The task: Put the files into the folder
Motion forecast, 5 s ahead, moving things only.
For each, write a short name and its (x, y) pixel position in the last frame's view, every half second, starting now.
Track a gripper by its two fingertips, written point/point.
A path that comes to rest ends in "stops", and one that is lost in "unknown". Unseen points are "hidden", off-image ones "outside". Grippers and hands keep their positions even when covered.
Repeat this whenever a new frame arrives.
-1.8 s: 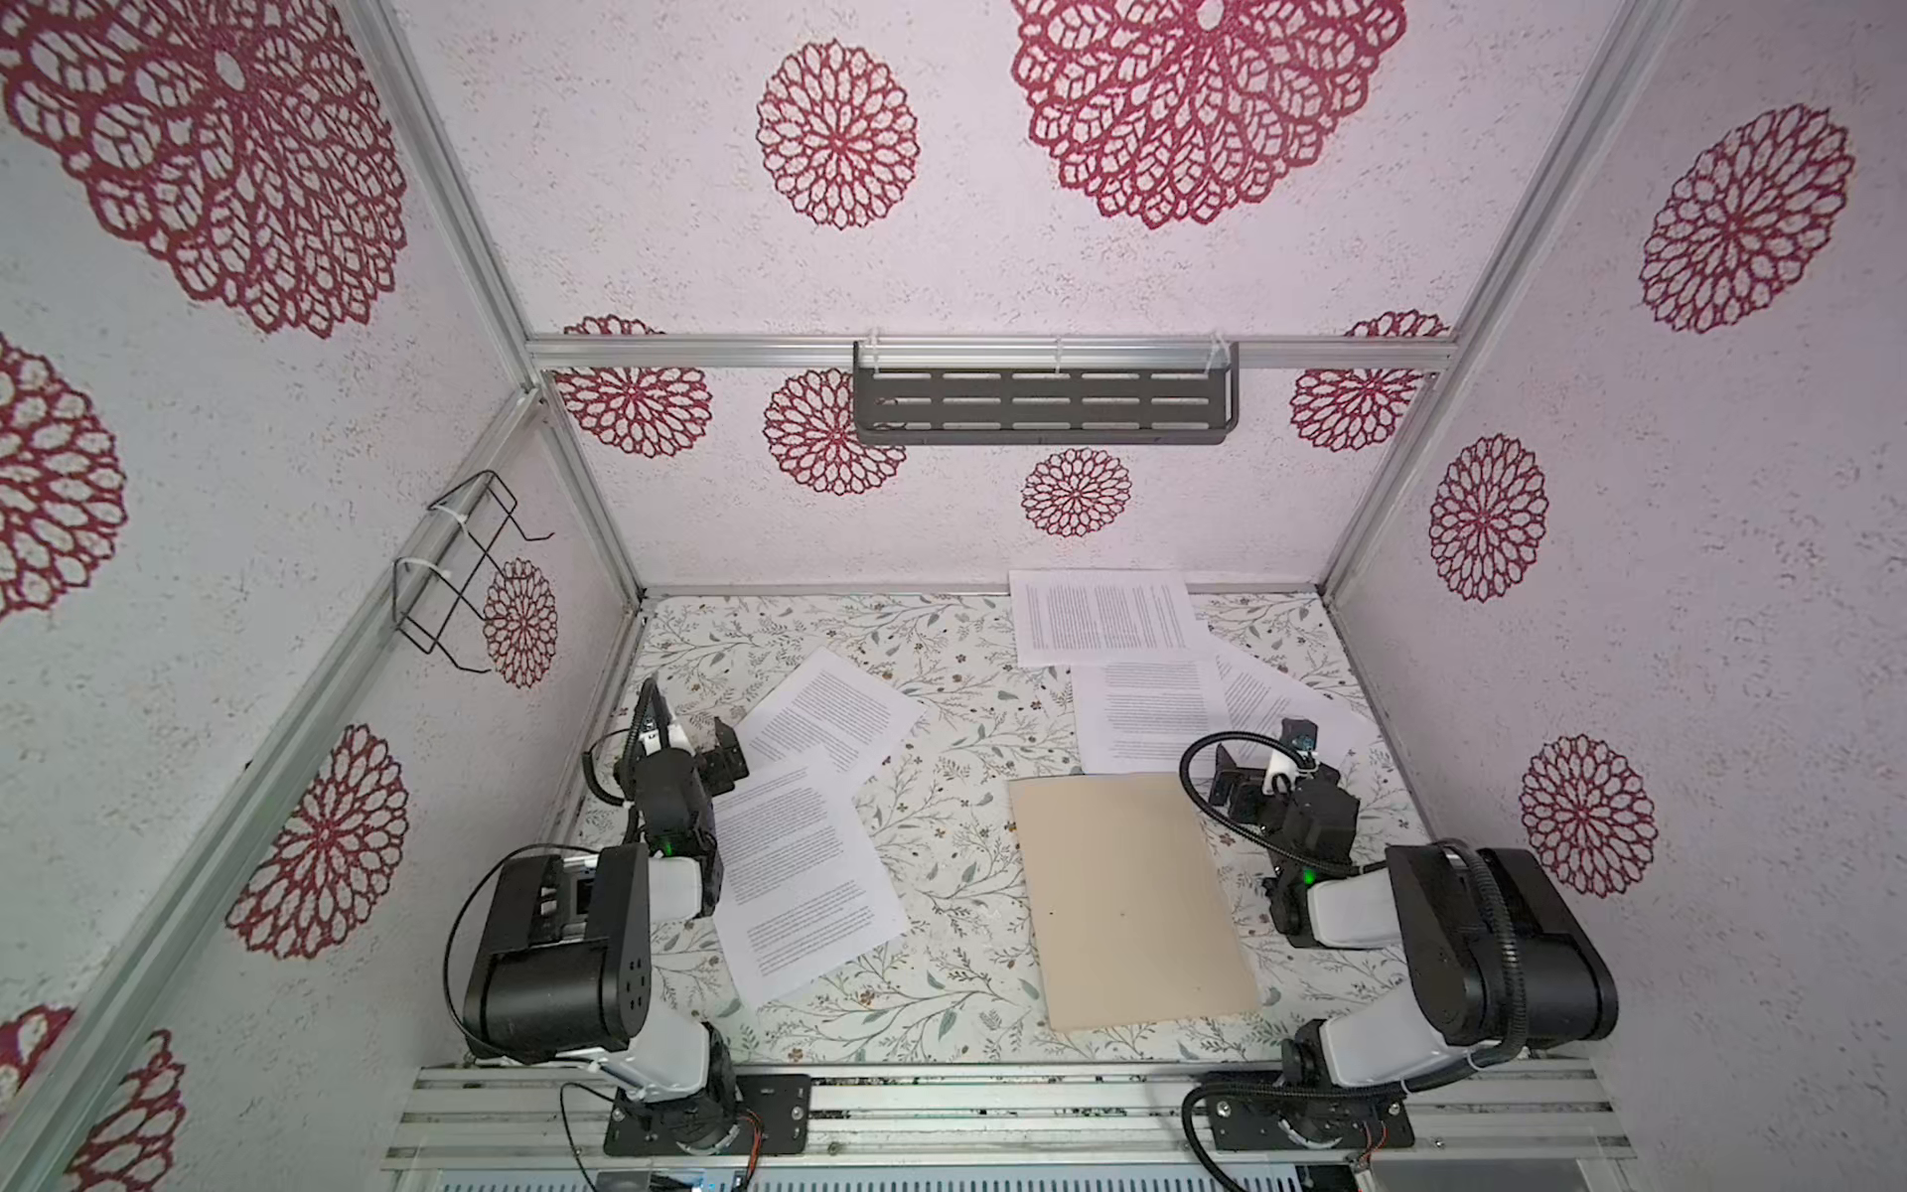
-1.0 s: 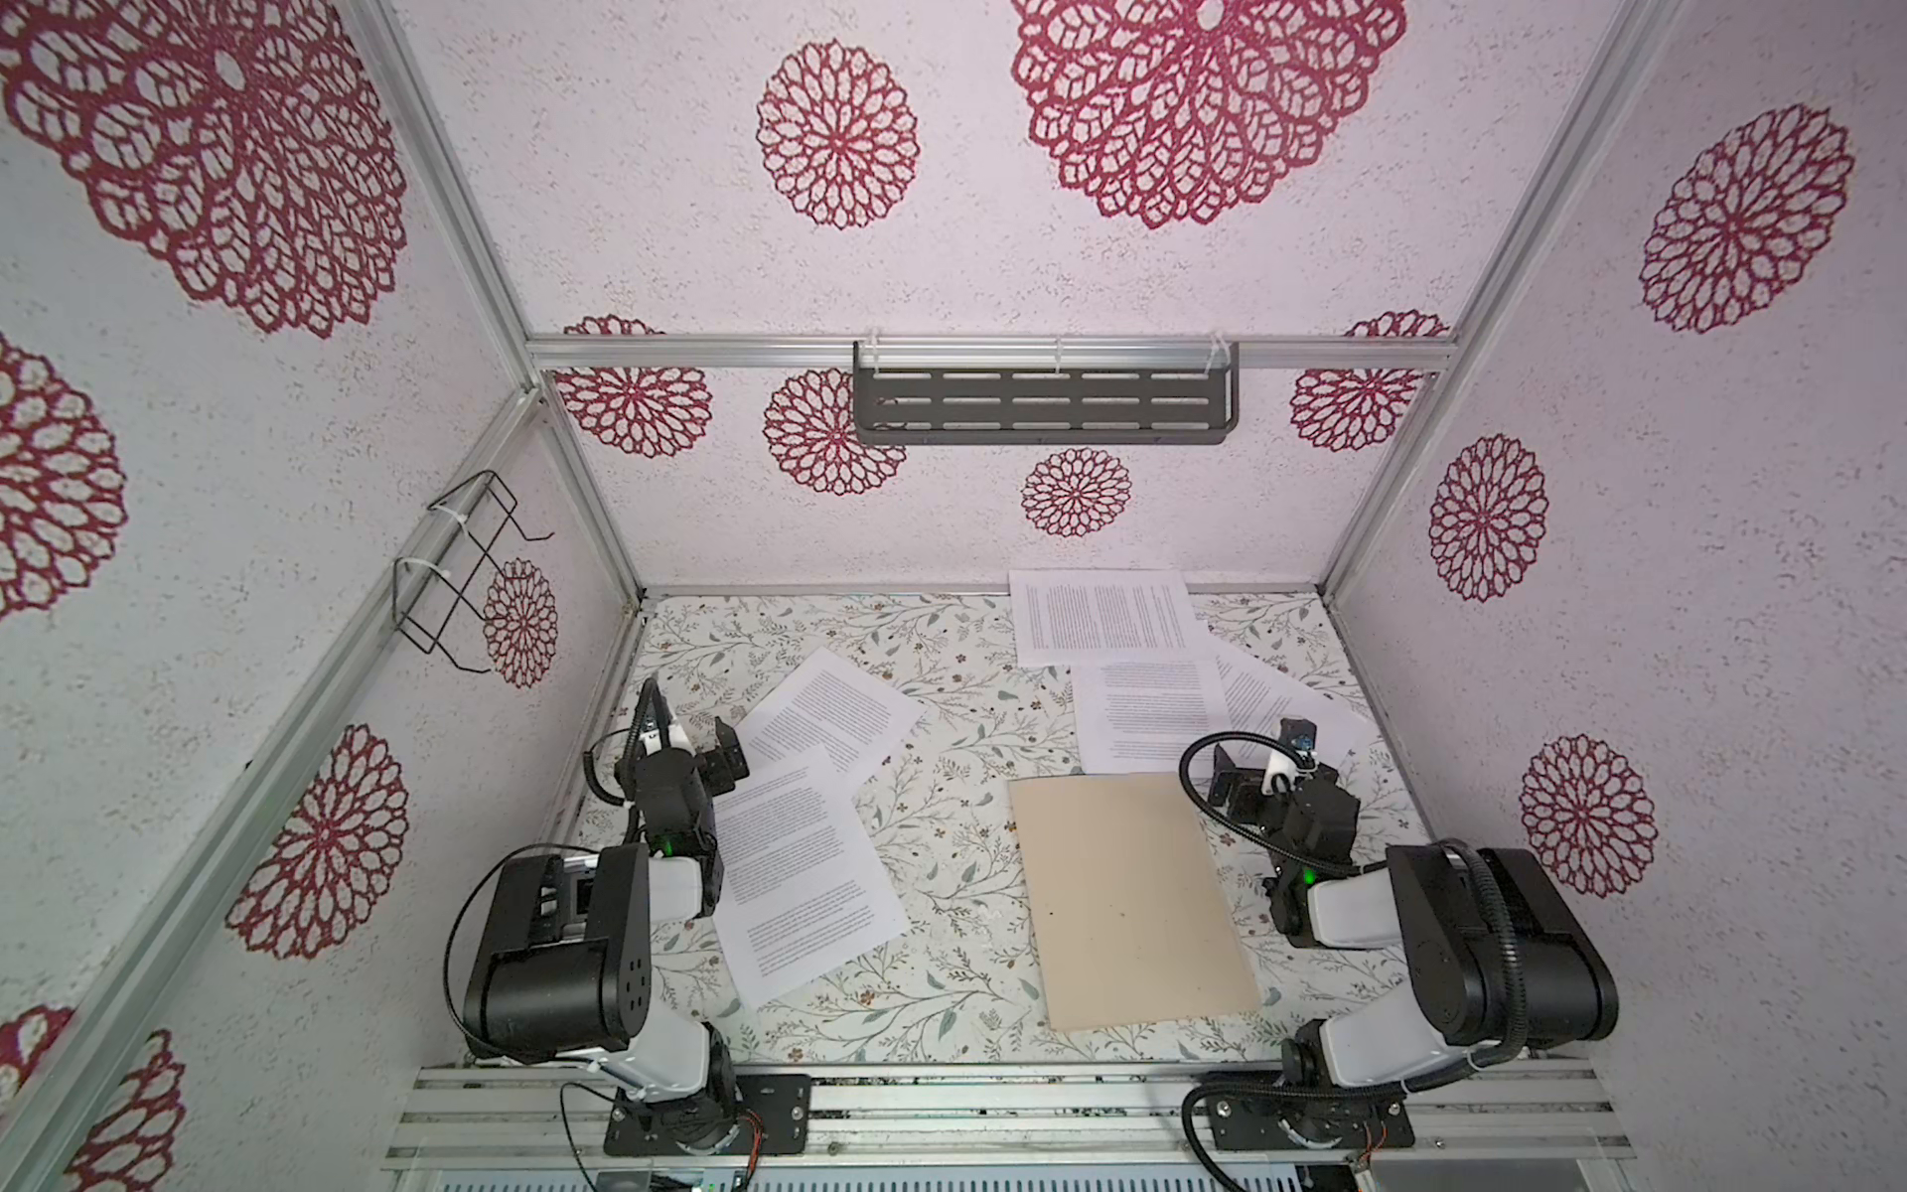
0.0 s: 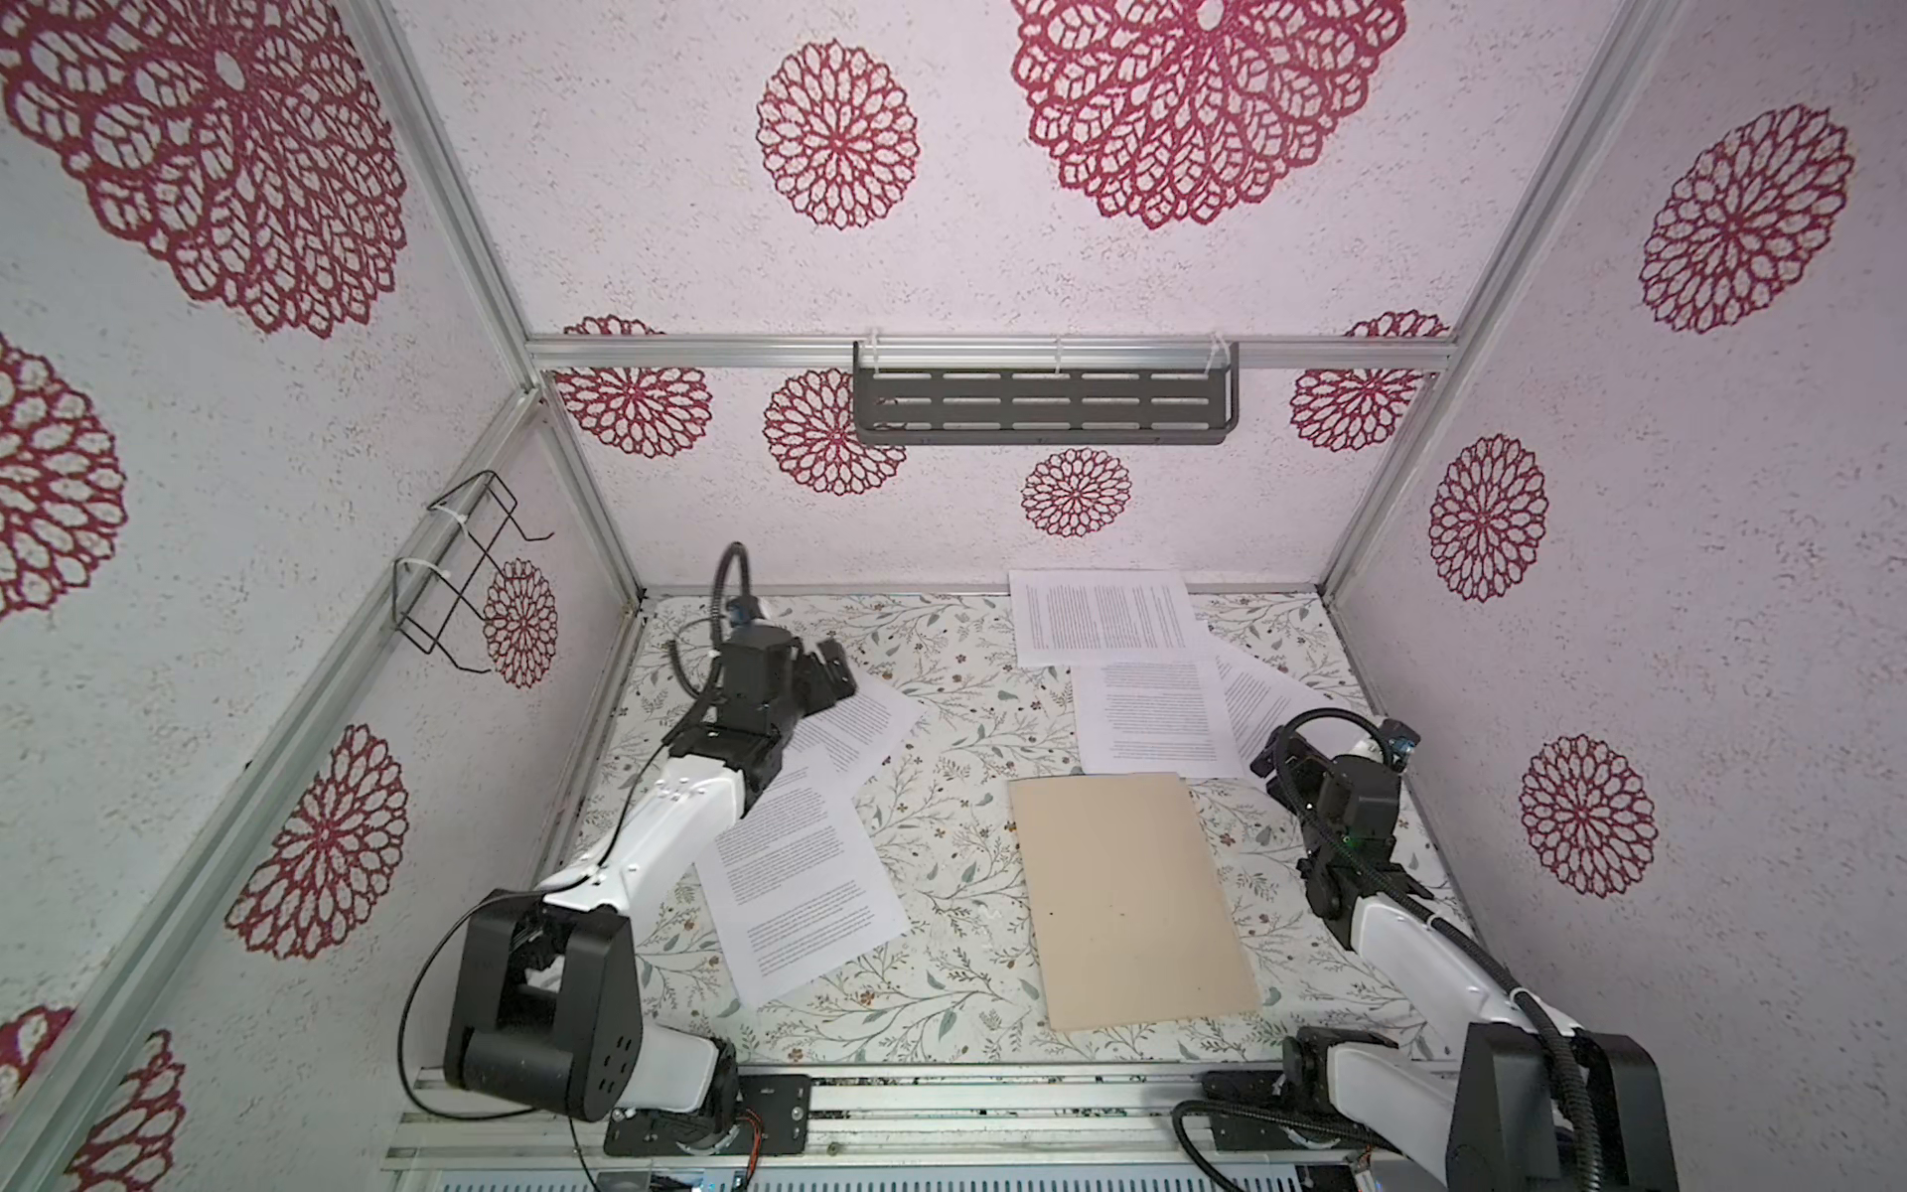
tan cardboard folder: (1129, 897) (1129, 897) (1131, 893) (1035, 834) (1003, 819) (1001, 819) (1001, 817) (1005, 811) (1009, 798) (1018, 786) (1025, 786)
robot's left gripper: (774, 676)/(841, 649) (996, 820)/(1053, 802) (1027, 824)/(1068, 802) (966, 759)/(999, 732) (880, 686)/(949, 679) (884, 848)/(920, 922) (898, 853)/(912, 930) (914, 843)/(923, 913) (941, 851)/(946, 880) (951, 870)/(952, 874) (956, 840)/(959, 843)
robot's right gripper: (1277, 730)/(1337, 777) (1212, 842)/(1271, 889) (1177, 839)/(1232, 884) (1084, 793)/(1127, 835) (1072, 750)/(1117, 787) (1071, 759)/(1115, 791) (1085, 776)/(1125, 808) (1097, 776)/(1135, 811) (1101, 776)/(1138, 810) (1111, 744)/(1156, 770) (1132, 724)/(1184, 751)

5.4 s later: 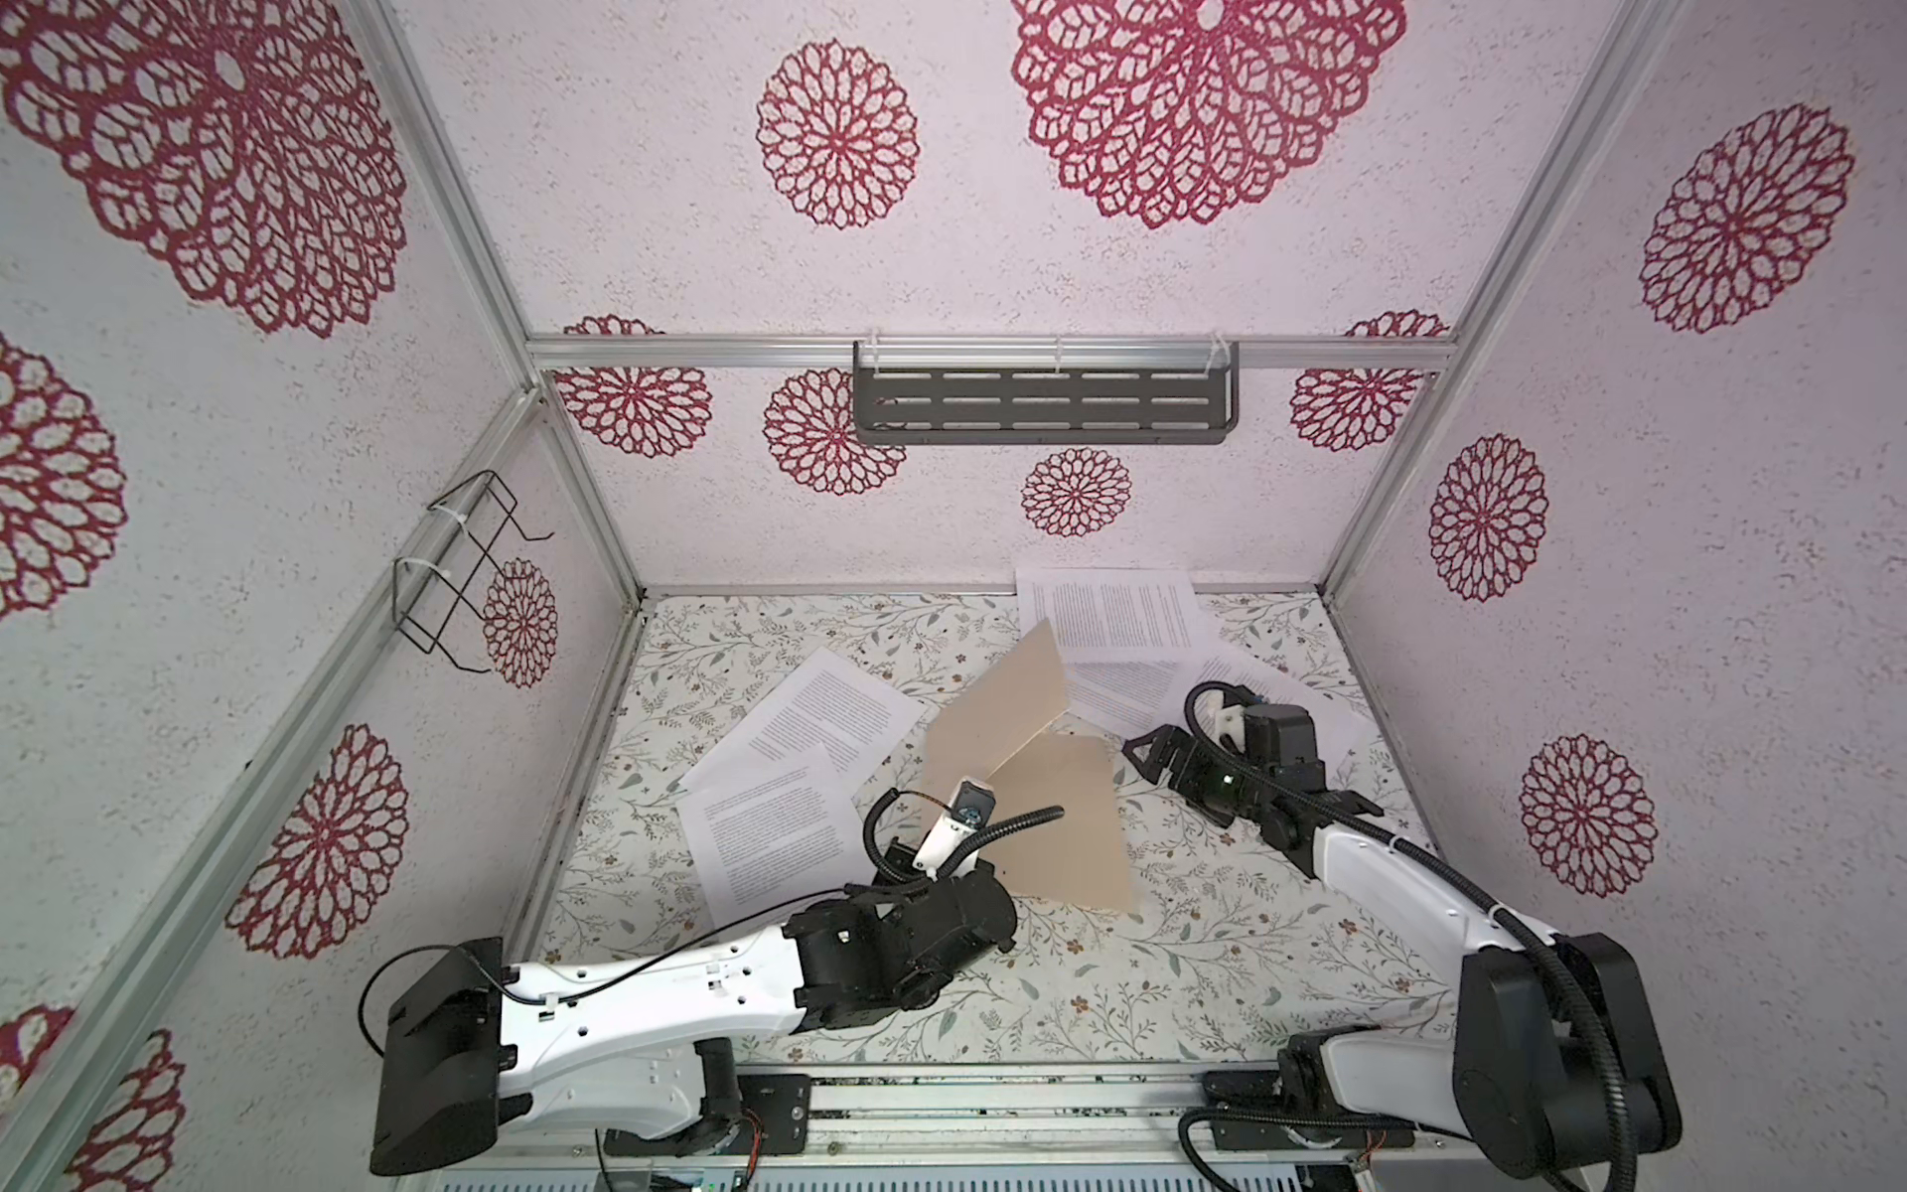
robot's left gripper: (948, 820)/(952, 822) (939, 825)/(943, 827) (907, 814)/(912, 814) (903, 816)/(952, 822) (912, 784)/(983, 796) (943, 799)/(1001, 791) (941, 822)/(997, 810) stops
robot's right gripper: (1125, 747)/(1173, 780) (1081, 795)/(1111, 831) (1092, 750)/(1093, 751) (1179, 753)/(1181, 754) (1213, 742)/(1254, 760) (1065, 810)/(1083, 813) (1055, 828)/(1064, 829) (1056, 834)/(1064, 835) (1049, 829)/(1058, 831) stops

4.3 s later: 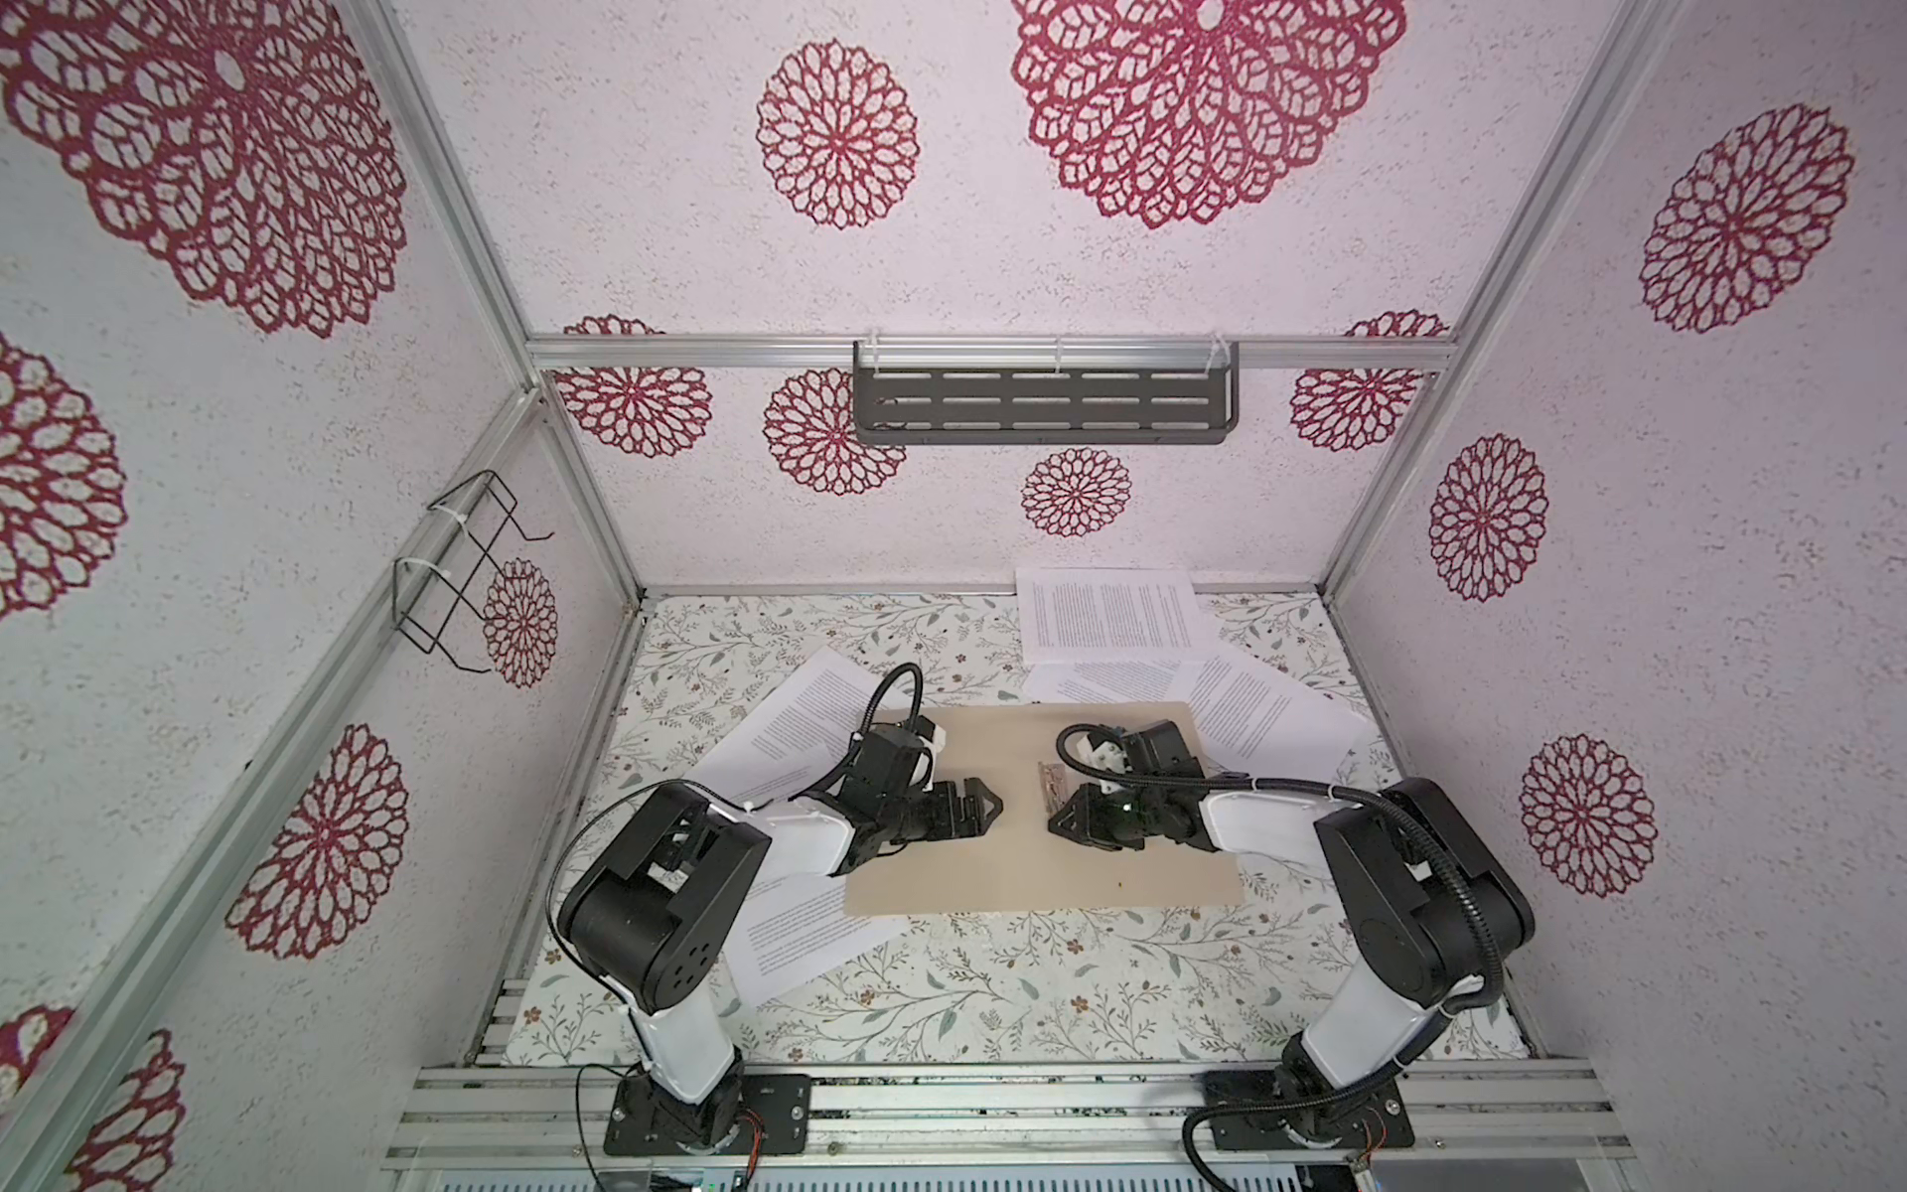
robot's left gripper: (942, 816)/(998, 807) (943, 814)/(999, 806) (944, 812)/(1000, 804) (945, 806)/(1001, 797) (946, 801)/(1001, 794) (947, 795)/(1002, 790) (946, 795)/(1001, 790) (940, 805)/(997, 798) (786, 853)/(850, 814) (704, 959)/(755, 890) (722, 939)/(766, 871)
robot's right gripper: (1050, 826)/(1061, 828) (1052, 818)/(1059, 821) (1055, 823)/(1059, 825) (1059, 825)/(1061, 825) (1070, 816)/(1071, 817) (1084, 797)/(1085, 797) (1097, 798)/(1115, 801) (1084, 823)/(1116, 829) (1021, 812)/(1062, 808) (956, 837)/(995, 825) (948, 839)/(987, 826)

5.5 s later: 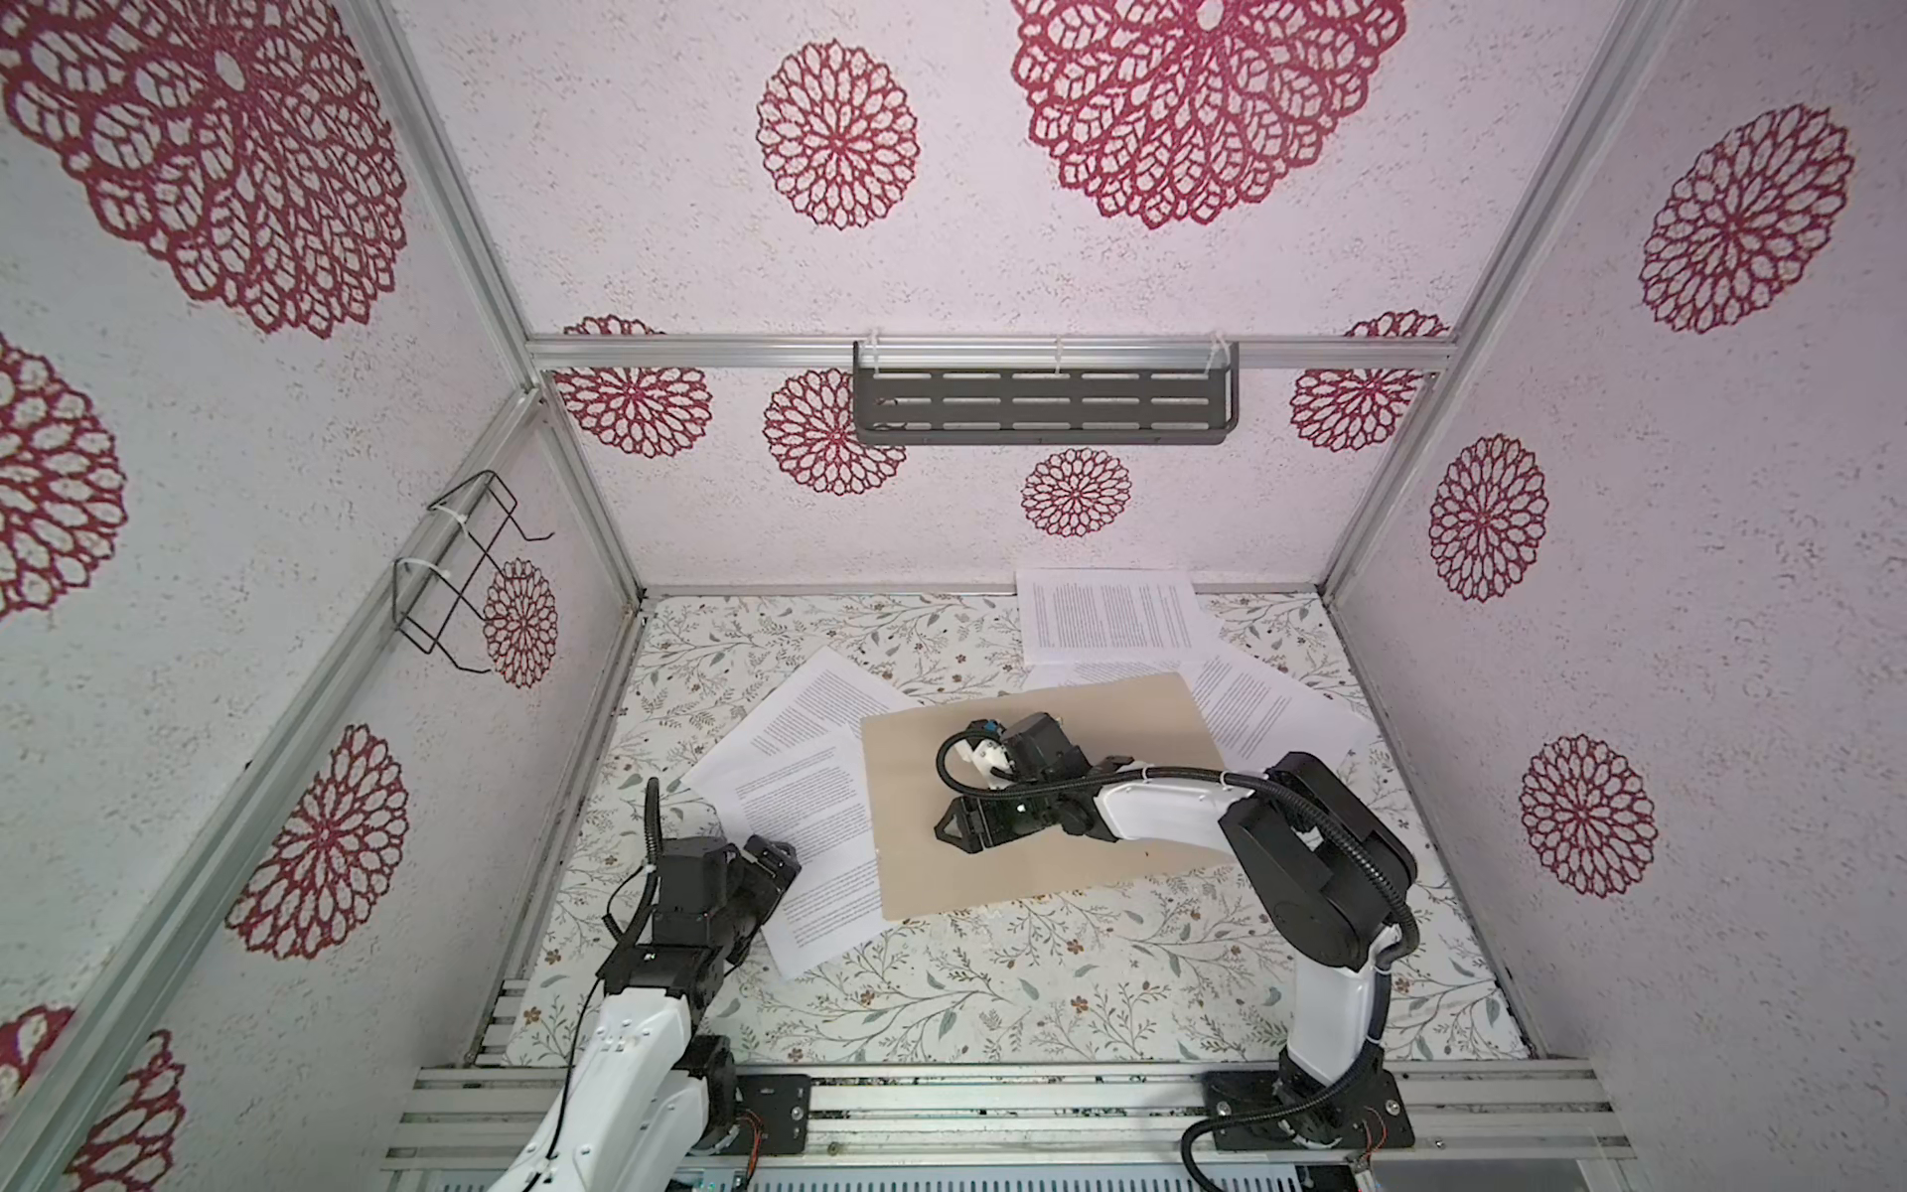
printed white paper sheet: (814, 846) (816, 834) (816, 834) (796, 811) (772, 765) (996, 725) (1121, 735) (1080, 757) (1061, 764) stops
robot's left gripper: (754, 912)/(791, 850) (767, 884)/(803, 828) (773, 876)/(799, 839) (766, 827)/(769, 823) (752, 730)/(755, 727) (1064, 696)/(1069, 696) (1043, 717)/(1046, 716) (995, 764)/(997, 762) stops
robot's right gripper: (938, 833)/(975, 821) (932, 831)/(967, 819) (931, 831)/(966, 820) (958, 779)/(1009, 764) (1047, 756)/(1103, 740) (1142, 737)/(1200, 757) (1181, 746)/(1231, 776) (1133, 767)/(1177, 793) (1098, 769)/(1127, 787) (1093, 765)/(1112, 777) (1083, 777)/(1098, 786)

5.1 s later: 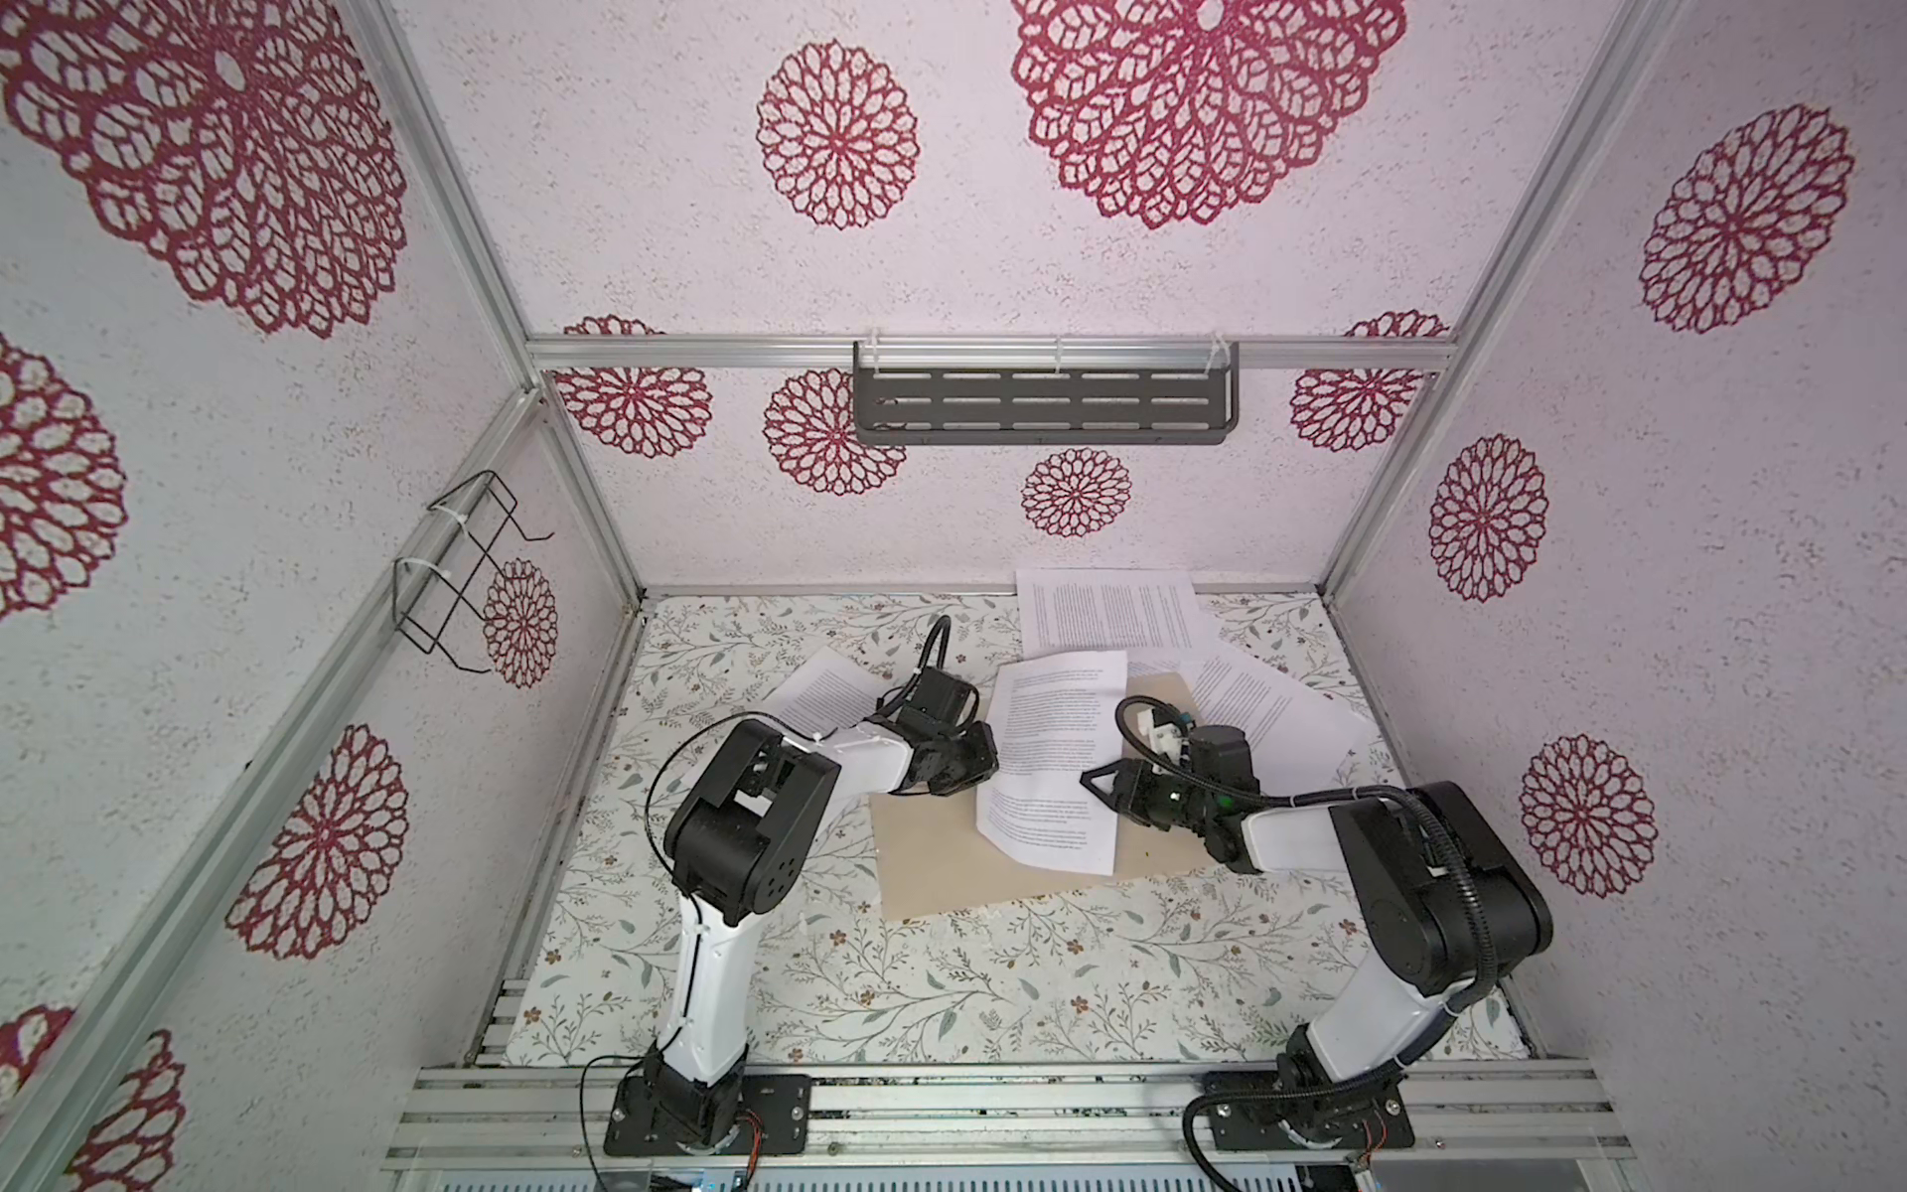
printed white paper sheet: (1055, 760) (1055, 760) (1067, 742) (1030, 728) (994, 715) (986, 733) (980, 706) (986, 718) (958, 724) (946, 735) (945, 742)
robot's left gripper: (994, 766)/(996, 764) (996, 765)/(999, 764) (967, 741)/(1005, 725) (867, 728)/(932, 714) (807, 786)/(878, 772) (811, 820)/(880, 801) stops
robot's right gripper: (1084, 777)/(1096, 784) (1091, 778)/(1095, 780) (1099, 754)/(1101, 754) (1051, 729)/(1053, 728) (1027, 732)/(1029, 730) (1000, 755)/(1001, 753) (1015, 728)/(1017, 726) (1013, 741)/(1015, 740) (989, 753)/(991, 751) stops

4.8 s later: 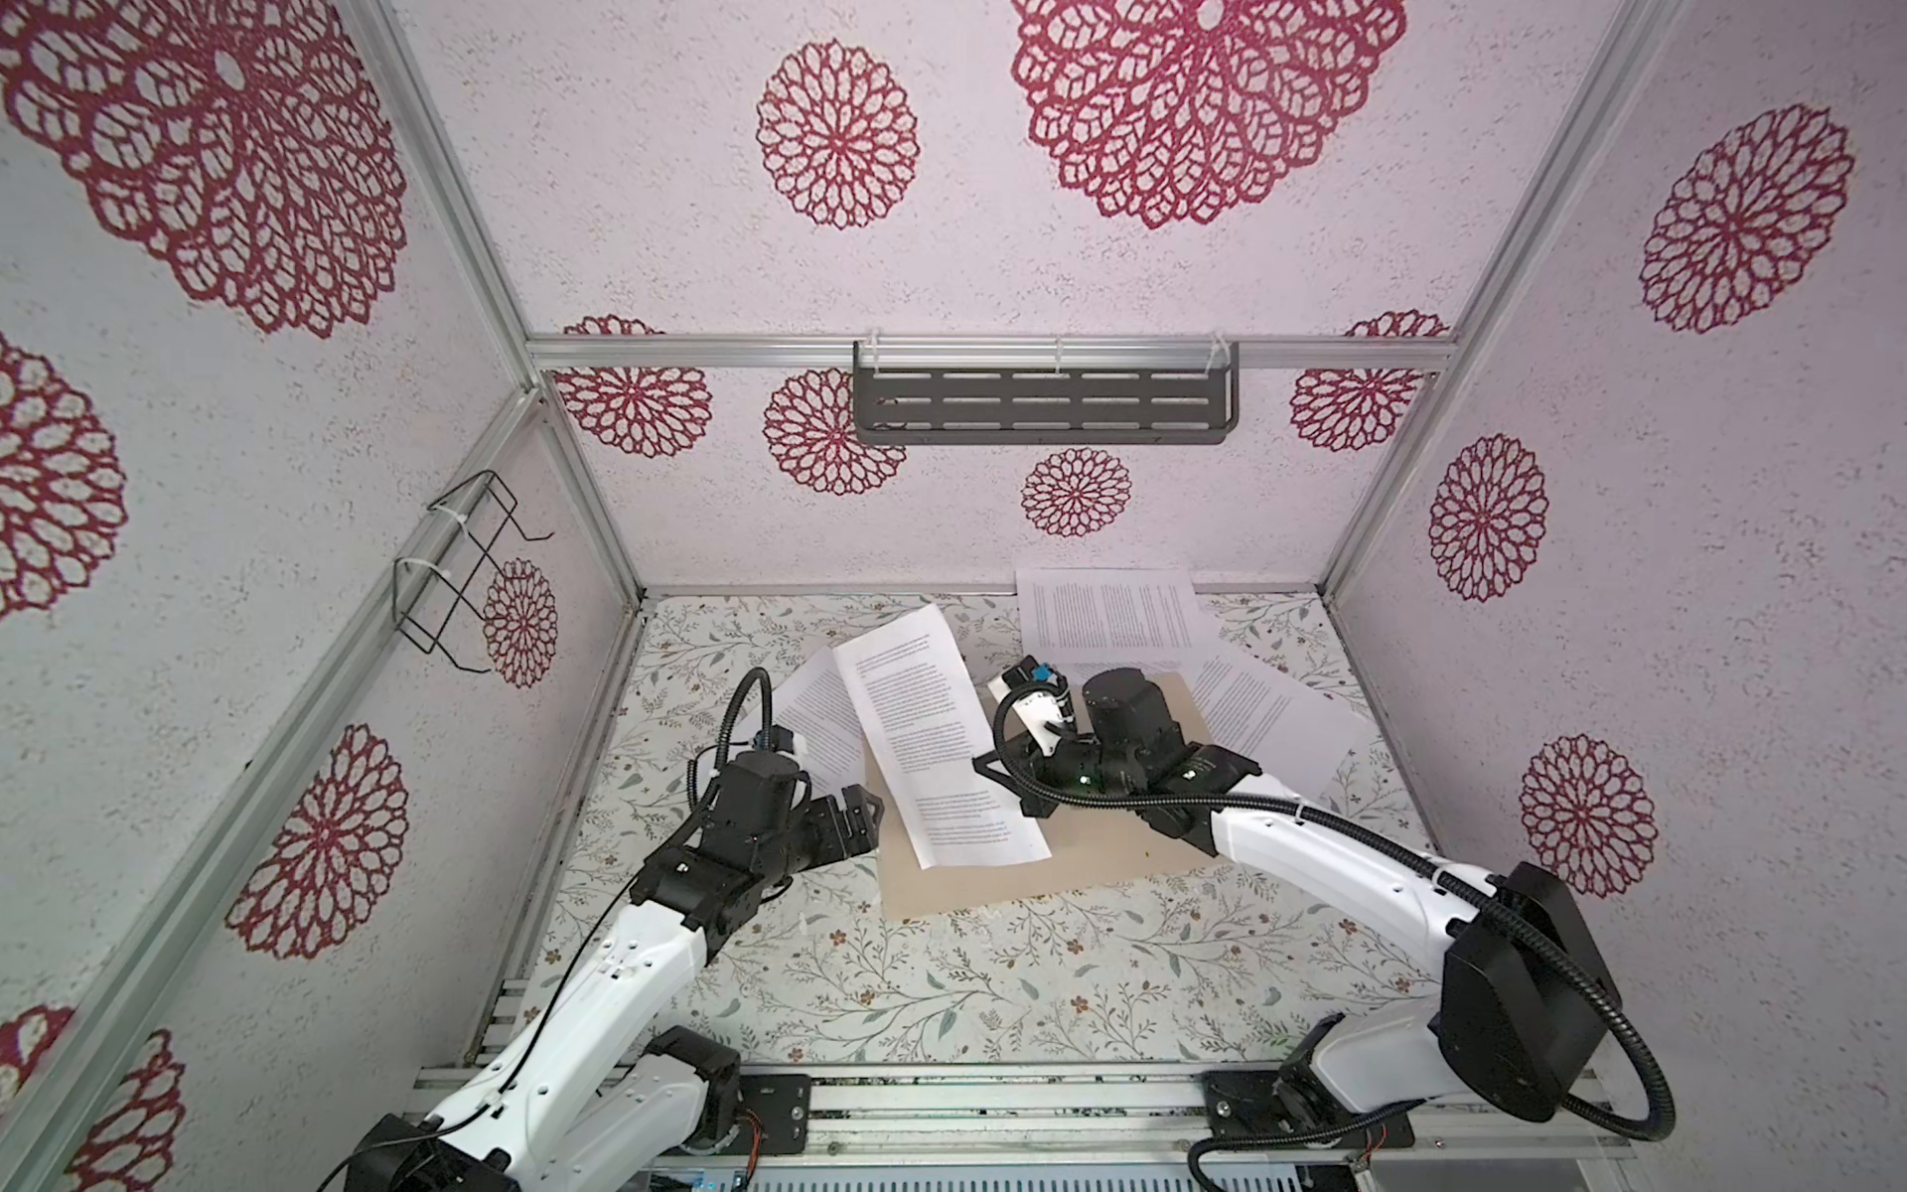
printed white paper sheet: (939, 742) (955, 742) (909, 721) (874, 725) (883, 728) (906, 710) (924, 706) (904, 723) (896, 731) (892, 739) (896, 748)
robot's right gripper: (977, 764)/(978, 762) (996, 757)/(998, 756) (974, 740)/(975, 738) (945, 752)/(946, 751) (934, 763)/(935, 762) (959, 729)/(960, 728) (944, 736)/(946, 735) (934, 756)/(935, 754) (928, 770)/(930, 768) (932, 786)/(933, 785) (929, 790)/(930, 788)

